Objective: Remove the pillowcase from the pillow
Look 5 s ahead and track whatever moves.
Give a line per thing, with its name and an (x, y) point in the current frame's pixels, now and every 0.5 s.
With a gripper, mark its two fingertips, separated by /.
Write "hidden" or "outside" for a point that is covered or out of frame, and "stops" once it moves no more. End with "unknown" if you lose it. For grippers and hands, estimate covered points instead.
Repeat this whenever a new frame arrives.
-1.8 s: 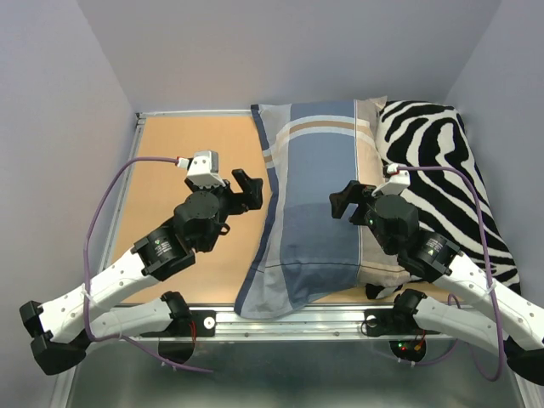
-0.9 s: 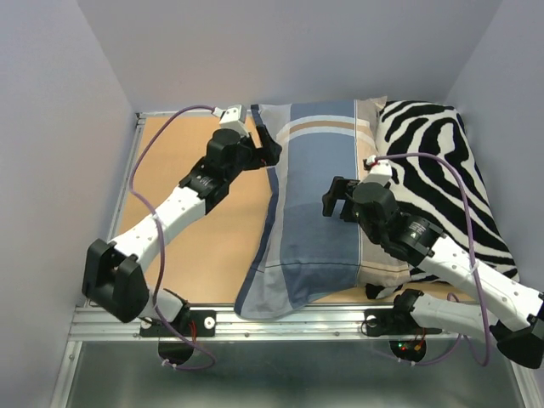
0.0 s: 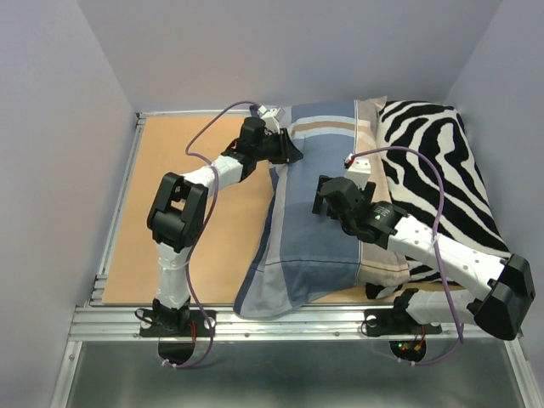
blue striped pillowcase: (320, 207) (293, 215) (273, 219) (269, 219) (268, 210) (249, 191) (232, 171) (241, 150) (248, 138) stops
robot's left gripper: (298, 155)/(302, 155) (270, 158)/(270, 158) (246, 164)/(246, 164) (243, 164)/(243, 164) (243, 170)/(243, 170) (228, 165)/(228, 165) (261, 132)/(261, 132) (240, 124)/(262, 119) (241, 170)/(261, 165) (261, 167)/(265, 166) (284, 180)/(284, 180)
robot's right gripper: (321, 196)/(352, 200) (316, 194)/(345, 196) (289, 189)/(320, 184) (271, 252)/(301, 235) (284, 281)/(313, 267) (290, 247)/(294, 245) (307, 174)/(310, 175) (311, 148)/(313, 149) (314, 147)/(318, 151) (328, 134)/(347, 144) (285, 161)/(308, 163)

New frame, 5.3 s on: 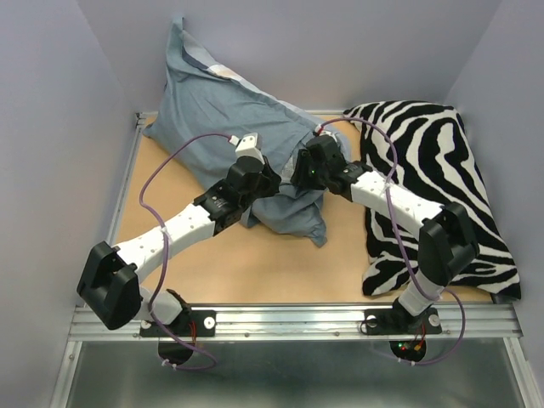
blue striped pillowcase: (246, 141) (250, 145) (251, 147) (252, 147) (253, 149) (253, 149) (252, 147) (248, 145) (242, 147) (235, 151) (232, 153)
white pillow: (250, 143) (253, 145) (256, 148) (258, 148) (258, 150) (258, 150) (258, 149) (253, 146) (247, 148) (240, 152) (238, 154)
robot's left gripper: (279, 177)/(279, 177) (285, 169)/(299, 169) (281, 178)/(305, 179) (282, 171)/(309, 173) (292, 186)/(320, 187) (285, 181)/(313, 179) (302, 177)/(302, 177) (293, 159)/(293, 159) (278, 168)/(278, 168) (270, 170)/(270, 170) (273, 171)/(273, 171)
robot's right gripper: (293, 178)/(305, 180) (318, 189)/(319, 190) (333, 193)/(334, 193) (339, 193)/(340, 193) (339, 196)/(339, 196) (340, 193)/(340, 193) (339, 195)/(340, 195) (332, 194)/(335, 195) (321, 193)/(333, 196) (317, 180)/(339, 181) (299, 173)/(323, 172)

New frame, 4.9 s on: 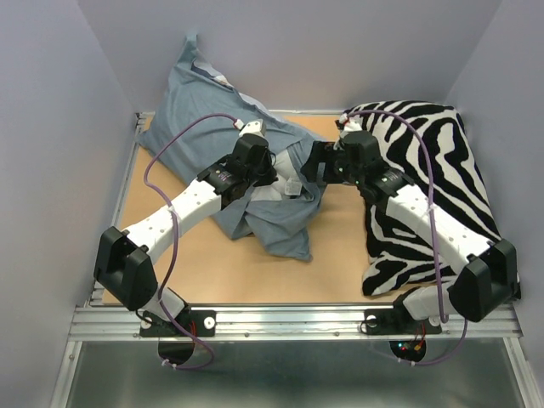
blue striped pillowcase: (232, 153) (233, 153) (244, 169) (225, 178) (218, 183) (215, 177) (213, 169) (218, 165) (219, 158) (220, 156) (225, 152)
white pillow: (238, 154) (239, 154) (247, 166) (232, 173) (226, 178) (224, 172) (224, 165) (228, 160) (230, 152) (232, 149) (237, 145)
robot's left gripper: (273, 171)/(273, 171) (274, 172)/(274, 172) (271, 178)/(271, 178) (257, 185)/(257, 185) (254, 187)/(254, 187) (263, 164)/(263, 164) (277, 154)/(277, 154) (283, 144)/(284, 144) (276, 121)/(276, 120) (282, 125)/(282, 124) (285, 116)/(286, 116)
robot's right gripper: (302, 167)/(326, 167) (315, 165)/(321, 165) (349, 151)/(350, 152) (328, 167)/(329, 167) (317, 187)/(318, 187) (321, 172)/(339, 179) (282, 198)/(303, 197) (301, 207)/(302, 208) (310, 230)/(317, 231) (298, 199)/(320, 196) (308, 196)/(309, 196)

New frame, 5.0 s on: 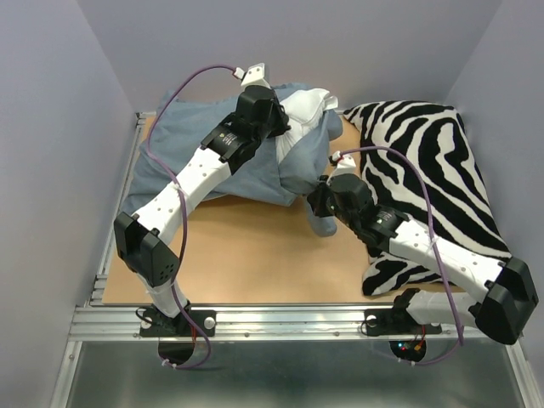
blue striped pillowcase: (225, 151) (234, 148) (224, 152) (218, 158) (217, 167) (216, 178) (212, 181) (207, 179) stops
white pillow: (237, 145) (240, 135) (234, 141) (231, 147) (232, 158) (232, 169) (233, 178) (232, 183) (233, 183) stops
robot's left gripper: (285, 116)/(286, 116) (255, 84)/(255, 83) (259, 110)/(260, 110) (255, 116)/(256, 115) (258, 123)/(258, 122) (260, 146)/(260, 146) (268, 161)/(269, 161) (287, 176)/(295, 175) (274, 163)/(285, 161) (278, 172)/(282, 172) (281, 181)/(284, 181)
robot's right gripper: (309, 195)/(310, 195) (317, 207)/(317, 207) (309, 204)/(309, 204) (293, 198)/(304, 201) (307, 162)/(321, 167) (302, 144)/(304, 145) (311, 147)/(325, 156) (331, 163)/(345, 174) (309, 197)/(321, 207) (310, 187)/(320, 197) (303, 192)/(311, 203)

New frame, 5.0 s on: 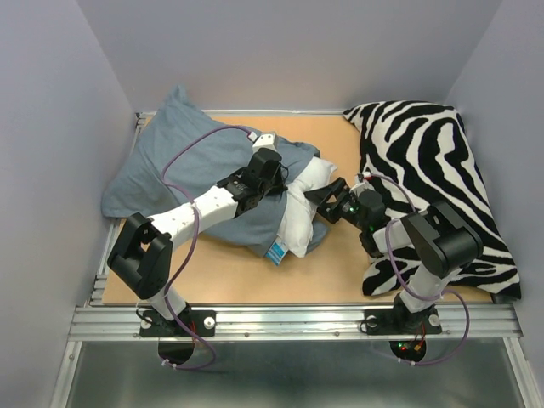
blue striped pillowcase: (207, 179) (208, 179) (240, 181) (243, 178) (241, 178) (241, 176) (242, 164) (238, 156) (228, 160) (224, 157) (218, 148)
white pillow: (236, 186) (237, 184) (263, 182) (269, 178) (269, 178) (269, 175) (277, 156) (287, 139) (290, 140) (294, 141) (309, 148)
robot's left gripper: (281, 181)/(284, 181) (284, 179)/(291, 179) (210, 112)/(231, 105) (162, 150)/(179, 140) (161, 162)/(176, 149) (169, 152)/(169, 152) (154, 149)/(154, 149) (153, 153)/(153, 153) (146, 155)/(146, 155) (145, 153)/(145, 153) (144, 141)/(144, 141)
robot's right gripper: (303, 192)/(311, 203) (302, 189)/(302, 189) (329, 177)/(330, 178) (335, 176)/(336, 176) (336, 177)/(337, 177) (336, 174)/(337, 174) (344, 131)/(346, 131) (356, 99)/(357, 100) (362, 102)/(364, 102) (377, 106)/(378, 107) (404, 124)/(405, 125)

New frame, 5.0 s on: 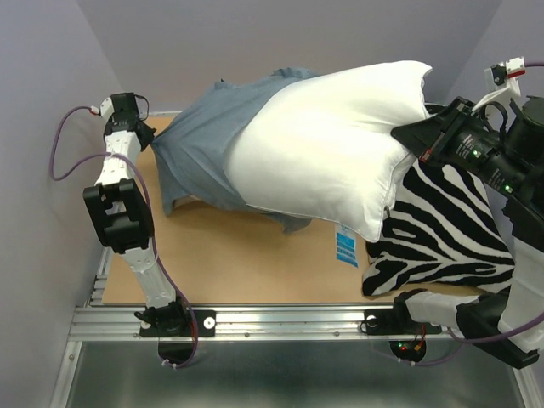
blue striped pillowcase: (218, 148) (219, 158) (246, 206) (236, 201) (226, 194) (216, 188) (215, 187) (215, 185) (216, 183) (241, 194) (250, 206)
white pillow: (309, 148) (312, 164) (324, 192) (304, 164) (287, 144) (280, 139) (280, 139) (280, 136) (281, 127) (252, 107) (251, 107)
robot's left gripper: (145, 141)/(145, 141) (151, 150)/(151, 150) (133, 143)/(142, 133) (203, 129)/(217, 123) (251, 121)/(287, 129) (302, 146)/(342, 169) (317, 145)/(353, 172) (307, 127)/(341, 150) (314, 114)/(317, 115) (260, 53)/(263, 53) (249, 39)/(253, 39)
robot's right gripper: (404, 124)/(405, 125) (406, 142)/(408, 142) (391, 162)/(392, 163) (362, 116)/(364, 116) (334, 95)/(336, 95) (327, 96)/(328, 97) (327, 95)/(328, 95) (328, 96)/(329, 96) (323, 82)/(343, 88) (358, 84)/(384, 92) (292, 207)/(312, 204)

